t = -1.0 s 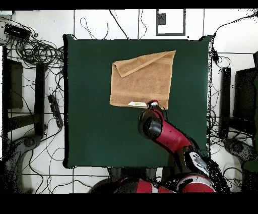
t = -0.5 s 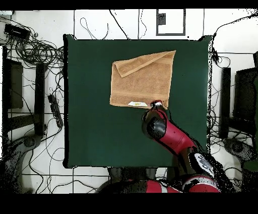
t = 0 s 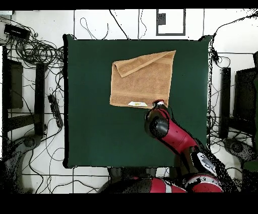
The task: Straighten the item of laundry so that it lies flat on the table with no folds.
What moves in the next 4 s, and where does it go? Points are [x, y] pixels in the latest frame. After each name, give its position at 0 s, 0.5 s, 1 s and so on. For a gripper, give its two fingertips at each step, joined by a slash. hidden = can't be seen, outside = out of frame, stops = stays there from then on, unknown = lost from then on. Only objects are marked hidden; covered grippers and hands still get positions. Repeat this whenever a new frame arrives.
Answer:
gripper: [164, 104]/[164, 104] [164, 102]/[164, 102] [165, 98]/[165, 98] [167, 92]/[167, 92] [168, 90]/[168, 90] [167, 88]/[167, 88] [165, 83]/[165, 83] [160, 73]/[160, 73] [162, 71]/[162, 71]

